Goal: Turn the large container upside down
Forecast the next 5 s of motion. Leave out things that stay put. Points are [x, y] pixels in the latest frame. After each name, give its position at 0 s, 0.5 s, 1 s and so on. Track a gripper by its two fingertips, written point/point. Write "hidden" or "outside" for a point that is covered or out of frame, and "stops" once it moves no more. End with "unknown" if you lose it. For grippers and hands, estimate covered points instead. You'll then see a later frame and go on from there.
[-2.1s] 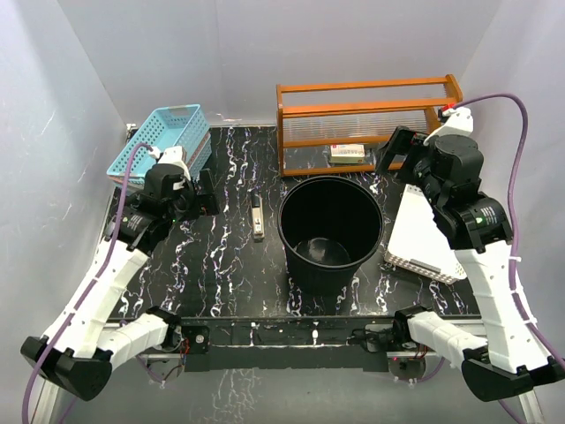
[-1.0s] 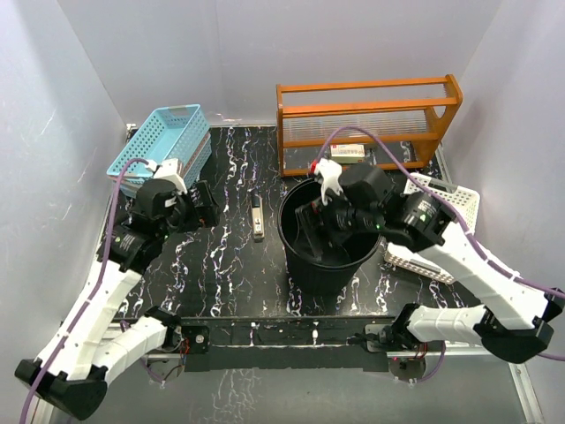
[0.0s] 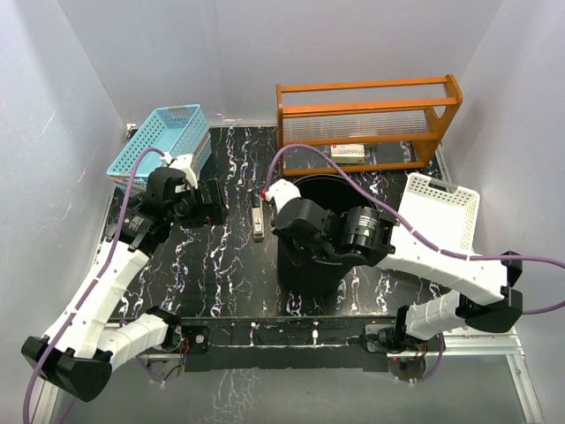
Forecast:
large black bucket: [322, 233] [270, 228] [278, 245] [278, 246] [281, 252] [287, 254] [292, 246] [289, 238] [283, 237] [284, 239] [318, 242]
robot's left gripper: [196, 215]/[228, 212] [164, 213]/[200, 206] [175, 209]/[210, 202] [201, 228]/[230, 217] [211, 260]/[234, 245] [228, 265]/[247, 249] [234, 240]/[251, 224] [244, 206]/[257, 190] [257, 181]/[267, 170] [273, 185]/[284, 176] [278, 195]/[292, 183]
robot's right gripper: [284, 248]/[287, 246] [284, 197]/[286, 197] [309, 214]/[311, 215] [314, 212]/[336, 215] [324, 214]/[342, 214] [329, 216]/[337, 216] [329, 210]/[336, 211] [334, 198]/[340, 201] [325, 212]/[329, 216] [307, 209]/[316, 217] [324, 173]/[351, 186]

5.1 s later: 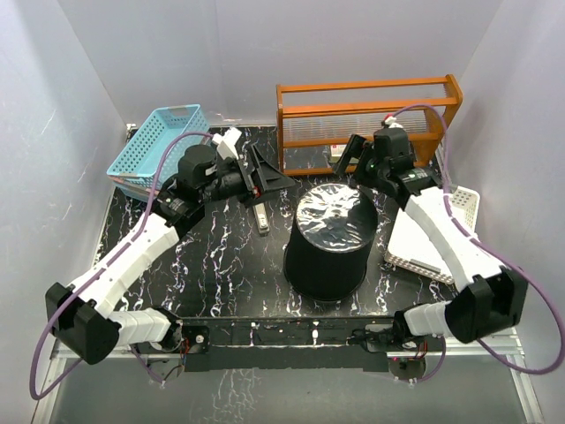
large black bucket: [330, 243] [330, 243] [330, 243] [330, 243] [330, 243] [330, 243] [330, 243] [330, 243] [314, 214] [309, 204] [309, 204]
robot's left gripper: [278, 194]/[294, 182] [241, 172]/[265, 165] [224, 196]/[251, 190] [201, 166]/[234, 160] [167, 153]/[201, 146] [171, 153]/[203, 144] [171, 162]/[203, 152] [172, 174]/[204, 163] [174, 177]/[205, 169] [190, 186]/[218, 182] [192, 187]/[220, 186]
robot's right gripper: [335, 168]/[364, 179] [349, 189]/[374, 174] [340, 263]/[340, 235] [326, 235]/[340, 219] [326, 215]/[344, 202] [341, 258]/[340, 229] [343, 269]/[351, 252] [350, 282]/[370, 276] [320, 221]/[339, 221] [370, 214]/[404, 220] [382, 223]/[405, 230]

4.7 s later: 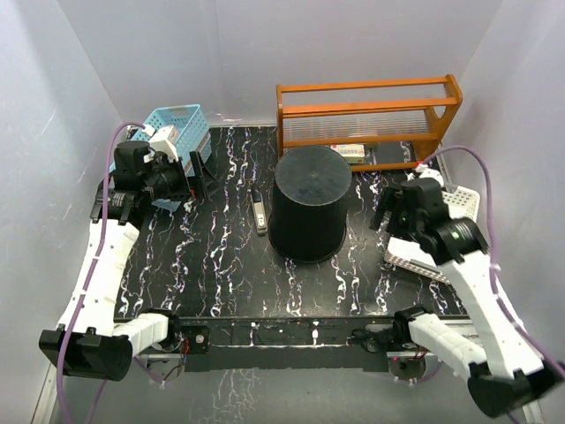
large black bucket: [309, 204] [309, 204] [309, 204] [302, 204] [284, 204] [281, 205] [281, 205] [281, 205] [281, 205] [281, 205] [289, 205]
white perforated basket: [432, 227] [431, 227] [418, 223] [384, 215] [341, 215] [348, 213] [364, 210] [367, 218] [371, 220] [372, 221] [391, 219]
grey and black stapler: [259, 211] [259, 211] [259, 211] [255, 211] [245, 209] stops
robot's left gripper: [193, 186]/[220, 184] [191, 190]/[219, 189] [196, 194]/[223, 192] [198, 197]/[224, 194] [197, 197]/[224, 194] [195, 196]/[222, 194] [195, 194]/[222, 192] [196, 194]/[222, 192] [197, 192]/[223, 190] [195, 190]/[221, 182] [220, 181]/[248, 175]
robot's right gripper: [374, 220]/[405, 229] [386, 220]/[410, 229] [384, 224]/[386, 225] [370, 205]/[371, 207] [349, 212]/[349, 213] [361, 215]/[361, 216] [383, 211]/[388, 215] [408, 229]/[416, 240] [381, 204]/[392, 214] [324, 218]/[334, 221] [360, 211]/[372, 215]

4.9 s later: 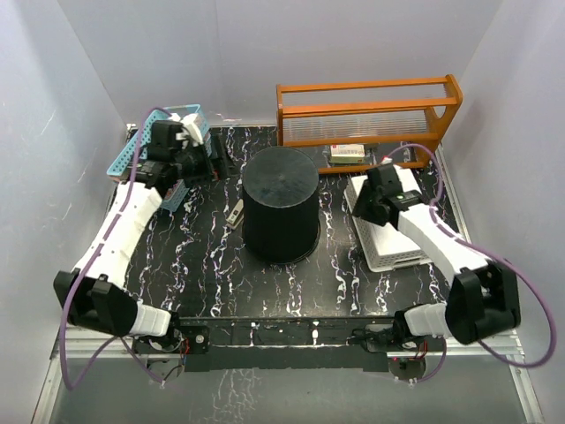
large black bucket: [281, 205] [337, 207] [349, 202] [353, 201] [355, 199] stops
white perforated basket: [389, 219] [404, 218] [415, 215] [426, 214] [430, 213] stops
grey and black stapler: [243, 208] [243, 208] [243, 208] [243, 208] [243, 208] [243, 208] [243, 208] [251, 209] [274, 223] [281, 227] [281, 227]
robot's left gripper: [213, 179]/[240, 172] [279, 202]/[306, 201] [294, 203]/[323, 205] [199, 164]/[232, 157] [209, 214]/[240, 210] [221, 225]/[250, 221] [211, 221]/[238, 213] [209, 204]/[237, 199] [248, 214]/[276, 214] [205, 140]/[237, 140] [164, 124]/[196, 120]
robot's right gripper: [355, 214]/[367, 218] [385, 189]/[403, 197] [360, 169]/[380, 171] [276, 222]/[294, 213] [297, 218]/[326, 211] [307, 213]/[337, 208] [304, 215]/[335, 211] [312, 221]/[343, 218] [313, 223]/[344, 221] [313, 223]/[344, 221] [308, 225]/[338, 222]

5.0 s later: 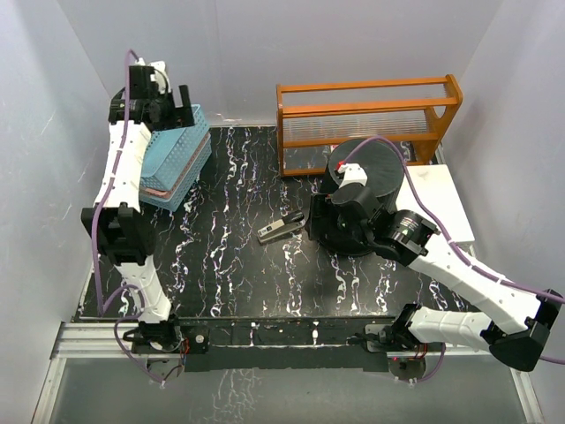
light blue perforated basket: [159, 147] [159, 147] [159, 147] [159, 147] [158, 143] [155, 125] [218, 141] [241, 176] [241, 192] [238, 203] [236, 204]
robot's left gripper: [163, 126]/[194, 122] [175, 145]/[195, 139] [176, 147]/[190, 144] [176, 153]/[189, 151] [179, 151]/[183, 150] [174, 122]/[175, 122] [221, 138]/[222, 138] [241, 168]/[242, 167] [242, 188]/[243, 185] [222, 190]/[238, 180] [221, 195]/[223, 194]
robot's right gripper: [307, 225]/[338, 222] [307, 225]/[337, 222] [304, 227]/[334, 224] [303, 228]/[333, 225] [302, 228]/[332, 226] [306, 225]/[335, 224] [303, 216]/[332, 215] [292, 220]/[320, 217] [291, 222]/[320, 217] stops

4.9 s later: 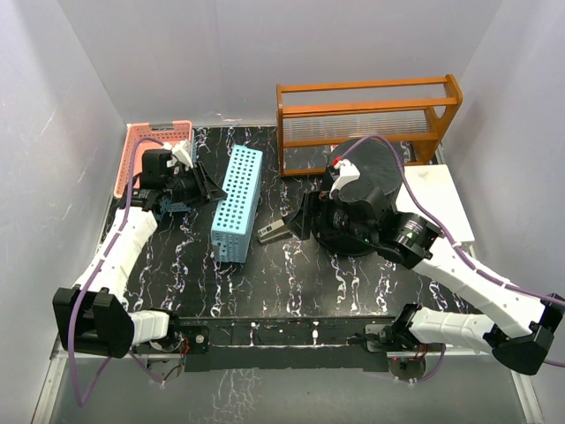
light blue perforated basket: [237, 204] [233, 203] [252, 201] [248, 205] [243, 211] [237, 223] [235, 229] [235, 229] [235, 229] [240, 216] [244, 202]
grey and black stapler: [281, 227] [281, 227] [283, 228] [288, 229] [292, 230] [295, 230] stops
robot's left gripper: [220, 197]/[225, 195] [216, 193]/[216, 193] [242, 192]/[243, 191] [226, 198]/[226, 198] [207, 210]/[211, 208] [175, 218]/[202, 208] [185, 254]/[215, 246] [191, 279]/[219, 267] [219, 281]/[242, 270] [241, 274]/[266, 266] [242, 239]/[266, 229]
robot's right gripper: [289, 224]/[317, 219] [287, 225]/[315, 221] [284, 225]/[312, 221] [284, 224]/[312, 220] [284, 224]/[312, 220] [282, 225]/[310, 221] [280, 225]/[308, 221] [279, 204]/[309, 201] [277, 207]/[307, 204] [283, 209]/[313, 205] [294, 210]/[324, 208]

